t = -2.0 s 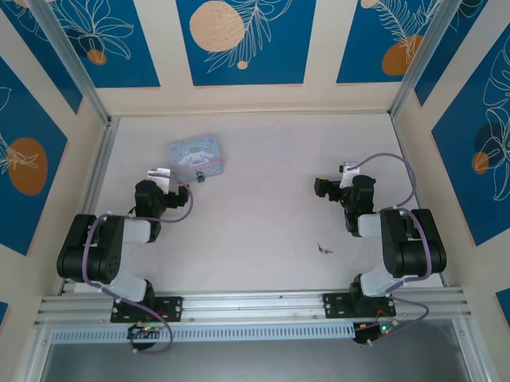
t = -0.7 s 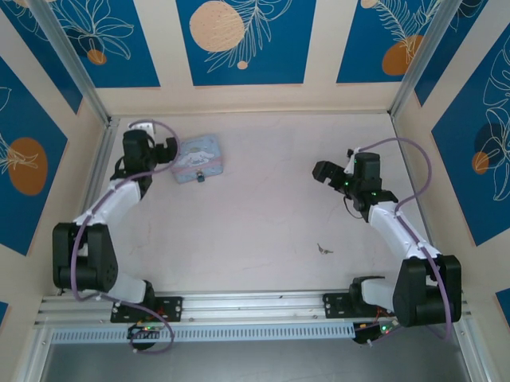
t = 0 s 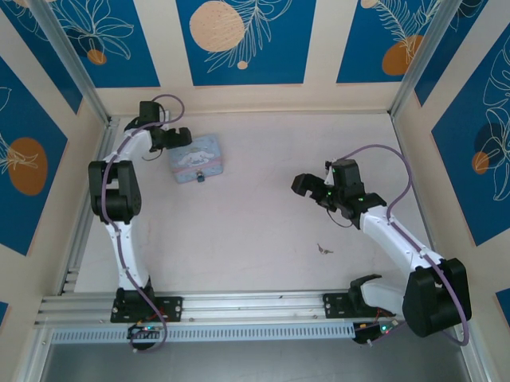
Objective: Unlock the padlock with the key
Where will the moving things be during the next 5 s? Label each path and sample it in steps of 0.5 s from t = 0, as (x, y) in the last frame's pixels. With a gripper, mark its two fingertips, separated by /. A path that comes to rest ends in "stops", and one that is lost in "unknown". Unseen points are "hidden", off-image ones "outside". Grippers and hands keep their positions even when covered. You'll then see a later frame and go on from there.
light blue tin box: (195, 158) (213, 167) (250, 179) (258, 181) (251, 187) (245, 188) stops
small padlock: (200, 177) (219, 185) (256, 198) (264, 201) (254, 207) (242, 209) stops
robot's left gripper: (164, 145)/(187, 140) (189, 160)/(210, 154) (224, 170)/(246, 166) (208, 174)/(231, 166) (207, 186)/(229, 177) (216, 191)/(236, 182) (215, 195)/(236, 186) (202, 194)/(225, 186) stops
robot's right gripper: (296, 184)/(317, 194) (292, 179)/(314, 190) (287, 166)/(308, 178) (270, 153)/(288, 165) (260, 179)/(278, 189) (251, 189)/(270, 199) (271, 184)/(292, 196) (306, 226)/(328, 236) (311, 240)/(331, 249) (305, 244)/(322, 251) (308, 249)/(322, 254)

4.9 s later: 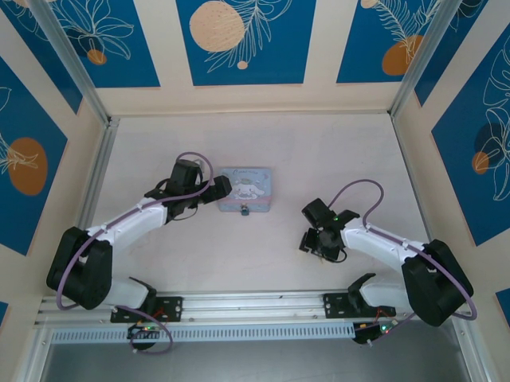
small keys on a ring: hidden hidden hidden (285, 191) (274, 185) (259, 177) (248, 171) (253, 171) (259, 171) (263, 171) (265, 172)
robot's left gripper: (205, 195)/(227, 186) (206, 192)/(229, 183) (207, 192)/(229, 183) (206, 184)/(228, 173) (232, 176)/(238, 156) (244, 173)/(244, 159) (247, 171)/(246, 162) (247, 167)/(247, 167) (253, 156)/(253, 156) (259, 167)/(259, 167) (260, 169)/(260, 169)
robot's right gripper: (307, 249)/(322, 254) (314, 252)/(322, 255) (315, 252)/(315, 252) (288, 211)/(288, 211) (265, 171)/(265, 171) (253, 169)/(253, 169) (252, 167)/(252, 167) (253, 164)/(253, 167) (290, 160)/(294, 175) (276, 158)/(281, 163) (270, 159)/(272, 162)

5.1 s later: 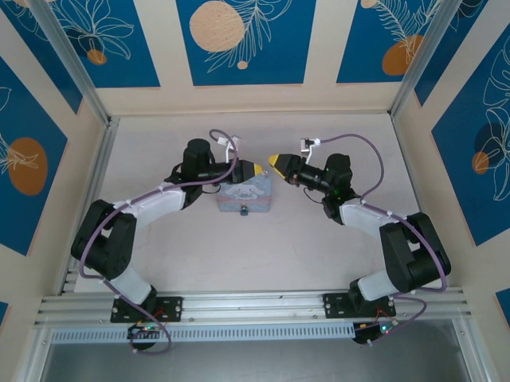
small keys on a ring: (265, 173) (265, 170) (265, 169) (265, 169) (265, 168) (266, 175) (261, 184) (255, 193) (253, 191) (257, 173) (254, 179)
robot's left gripper: (260, 169)/(260, 169) (261, 163)/(261, 163) (260, 163)/(260, 163) (260, 164)/(260, 164) (260, 163)/(260, 163) (243, 166)/(254, 160) (221, 203)/(236, 197) (224, 220)/(242, 216) (226, 219)/(244, 215) (234, 215)/(253, 215) (239, 211)/(259, 218)
robot's right gripper: (269, 159)/(271, 162) (265, 162)/(266, 164) (266, 165)/(267, 167) (264, 166)/(265, 167) (265, 166)/(265, 166) (268, 173)/(268, 173) (257, 204)/(257, 204) (254, 208)/(254, 208) (256, 199)/(256, 199) (261, 173)/(261, 173) (257, 179)/(257, 179)

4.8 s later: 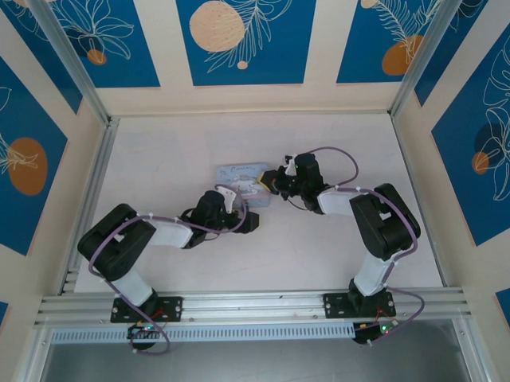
light blue tin box: (244, 185) (245, 183) (248, 181) (249, 179) (250, 177) stops
small keys on a ring: (255, 179) (253, 180) (253, 179) (253, 179) (252, 178) (253, 176) (253, 177) (252, 177) (251, 177) (251, 177) (254, 168)
robot's left gripper: (238, 213)/(258, 218) (240, 208)/(261, 215) (249, 205)/(270, 211) (252, 201)/(271, 201) (253, 200)/(270, 195) (254, 199)/(271, 195) (255, 202)/(276, 199) (255, 201)/(273, 198) (259, 202)/(272, 197) (258, 201)/(268, 195) (255, 200)/(262, 194)

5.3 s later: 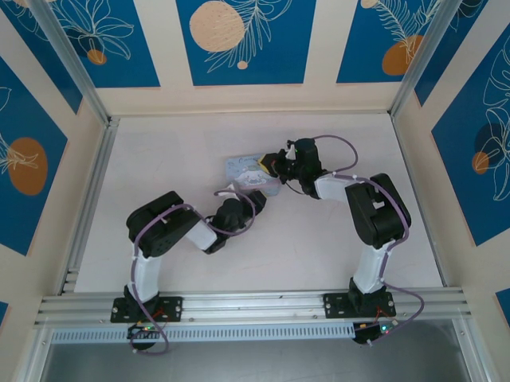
small keys on a ring: (257, 162) (256, 168) (256, 168) (257, 165) (257, 163) (263, 180) (271, 202) (274, 214) (270, 213) (267, 211) (265, 210)
robot's right gripper: (259, 162)/(259, 162) (259, 167)/(259, 167) (259, 167)/(259, 167) (259, 167)/(259, 167) (260, 165)/(260, 165) (277, 188)/(277, 188) (281, 217)/(281, 217) (278, 214)/(278, 214) (274, 214)/(274, 214) (269, 213)/(269, 213) (269, 211)/(269, 211)

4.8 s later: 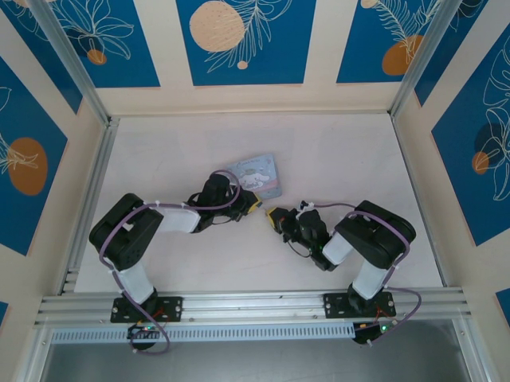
small padlock: (259, 203) (259, 203) (259, 202) (259, 202) (259, 201) (259, 201) (259, 201) (259, 198) (258, 194) (257, 192) (255, 191)
small keys on a ring: (265, 210) (264, 210) (264, 209) (264, 208) (263, 207) (263, 207) (263, 207) (263, 203) (262, 199) (260, 195) (259, 195)
robot's left gripper: (258, 202)/(259, 200) (258, 200)/(259, 199) (258, 200)/(259, 199) (258, 200)/(259, 199) (258, 200)/(259, 199) (258, 200)/(259, 199) (258, 200)/(259, 199) (258, 199)/(259, 198) (258, 193)/(259, 192) stops
robot's right gripper: (269, 211)/(269, 211) (269, 211)/(269, 211) (269, 211)/(269, 211) (268, 208)/(268, 208) (267, 207)/(267, 207) (268, 207)/(268, 207) (267, 206)/(267, 206) (267, 204)/(267, 204) (266, 198)/(266, 198) stops

